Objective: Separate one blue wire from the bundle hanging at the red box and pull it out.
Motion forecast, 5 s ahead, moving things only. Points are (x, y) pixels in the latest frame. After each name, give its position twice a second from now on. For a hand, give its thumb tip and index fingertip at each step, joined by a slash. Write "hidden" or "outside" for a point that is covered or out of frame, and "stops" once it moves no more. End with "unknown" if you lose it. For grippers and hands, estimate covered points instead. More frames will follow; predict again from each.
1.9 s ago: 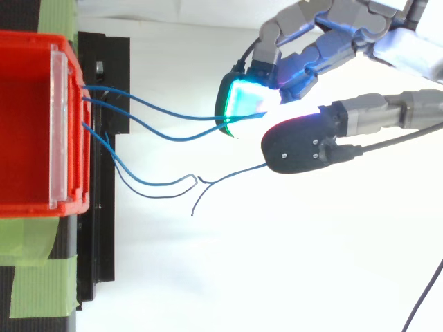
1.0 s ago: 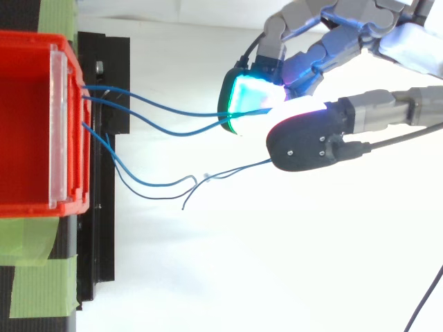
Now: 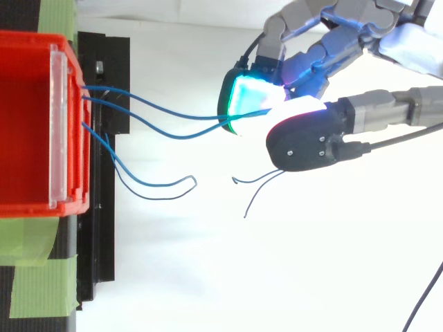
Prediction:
robot hand: (272, 127)/(251, 124) (272, 130)/(251, 123) (272, 133)/(251, 121) (272, 135)/(251, 120) (275, 132)/(252, 120) (275, 124)/(252, 120) (271, 115)/(253, 120) (270, 115)/(252, 119) (270, 119)/(252, 119) (270, 122)/(252, 119) (272, 132)/(252, 119)

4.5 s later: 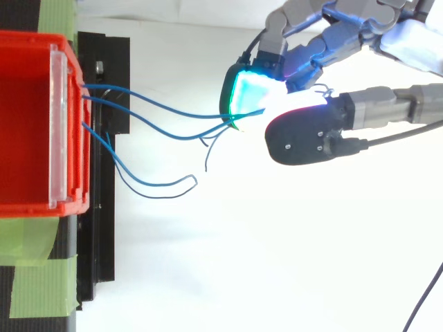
blue wire: (210, 116) (216, 116) (215, 114) (210, 111) (210, 108) (209, 107) (210, 108) (210, 108) (212, 107) (214, 106) (216, 107)
blue wire: (206, 131) (210, 128) (208, 127) (205, 127) (205, 127) (205, 128) (206, 128) (207, 129) (210, 127) (214, 127) (217, 130)
robot hand: (270, 122)/(252, 119) (272, 132)/(252, 119) (273, 129)/(252, 119) (272, 118)/(253, 117) (272, 124)/(253, 116) (272, 130)/(253, 116) (272, 131)/(253, 117) (272, 132)/(253, 117) (274, 129)/(253, 116) stops

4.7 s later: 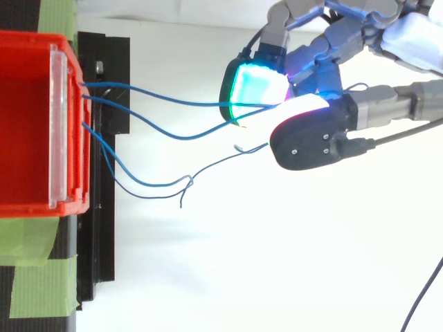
robot hand: (274, 126)/(253, 115) (275, 127)/(253, 114) (276, 129)/(253, 114) (277, 133)/(253, 115) (281, 131)/(254, 116) (279, 112)/(254, 116) (280, 111)/(254, 116) (281, 115)/(255, 116) (278, 120)/(255, 116) (276, 132)/(255, 116) (276, 128)/(254, 116)

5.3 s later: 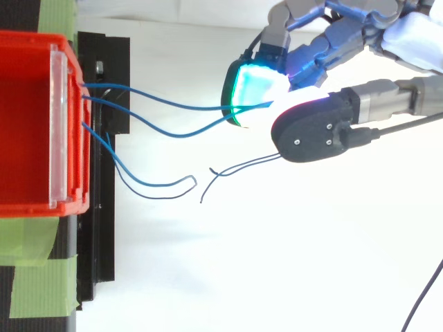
blue wire: (208, 128) (208, 129) (209, 129) (210, 136) (211, 143) (202, 152) (179, 162) (156, 173) (150, 173) (144, 173) (144, 174)
robot hand: (276, 118)/(254, 116) (274, 124)/(255, 116) (276, 130)/(255, 116) (277, 127)/(255, 115) (279, 124)/(254, 115) (280, 123)/(254, 115) (280, 124)/(254, 115) (279, 126)/(254, 115) (277, 121)/(255, 115) (275, 117)/(255, 115) (274, 119)/(255, 117)

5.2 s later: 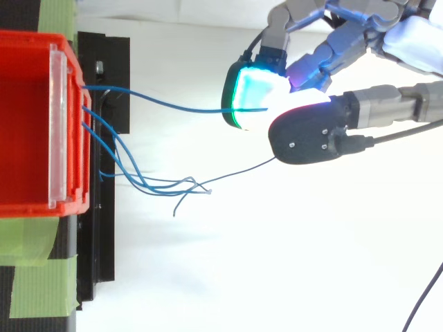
blue wire: (209, 111) (209, 118) (209, 119) (209, 117) (209, 117) (210, 121) (212, 180) (214, 226) (215, 237) (214, 244) (211, 249)
blue wire: (145, 174) (144, 178) (142, 173) (143, 176) (142, 176) (143, 176) (140, 169) (138, 164) stops
robot hand: (273, 120)/(255, 118) (273, 129)/(255, 127) (273, 129)/(255, 127) (273, 128)/(257, 126) (272, 128)/(257, 125) (273, 132)/(259, 130) (289, 208)/(276, 200) (300, 270)/(289, 261) (301, 287)/(289, 281) (298, 293)/(283, 287) (297, 297)/(280, 290)

